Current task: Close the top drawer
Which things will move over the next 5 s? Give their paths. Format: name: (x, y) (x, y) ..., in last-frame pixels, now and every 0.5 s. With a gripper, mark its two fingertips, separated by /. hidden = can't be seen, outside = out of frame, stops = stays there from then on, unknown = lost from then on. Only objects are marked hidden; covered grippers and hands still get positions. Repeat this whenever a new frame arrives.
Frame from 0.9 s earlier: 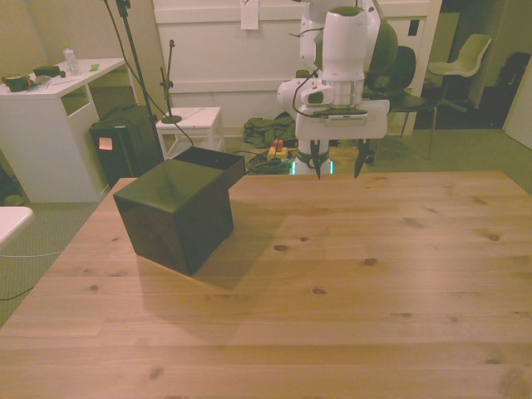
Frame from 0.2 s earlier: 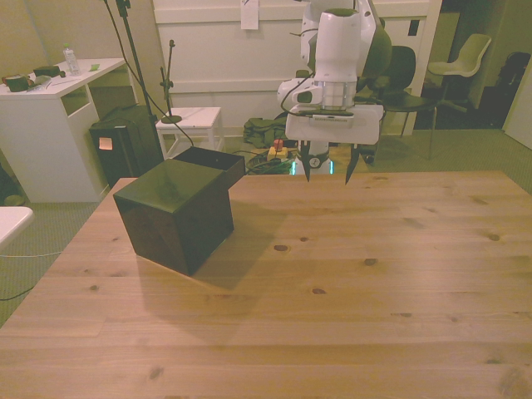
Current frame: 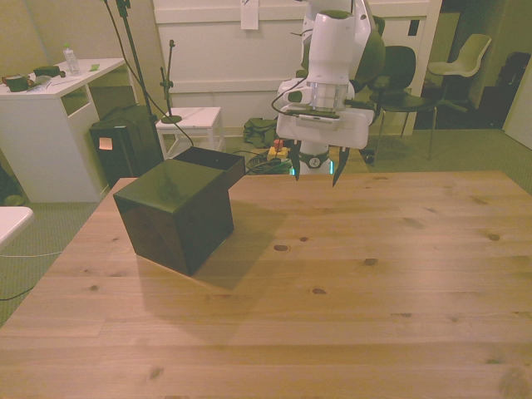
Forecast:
black top drawer: (199, 176) (199, 176) (199, 176) (199, 176) (199, 176) (199, 176) (198, 177) (196, 179) (190, 183) (184, 187) (179, 191)
gripper: (298, 176)/(330, 183) (271, 172)/(300, 182) (254, 166)/(280, 177) (252, 164)/(273, 174) (250, 161)/(258, 165) (243, 156)/(243, 157) (232, 156)/(232, 156) (228, 156)/(228, 156) (220, 159)/(220, 159) (210, 161)/(210, 161) (202, 165)/(202, 165)

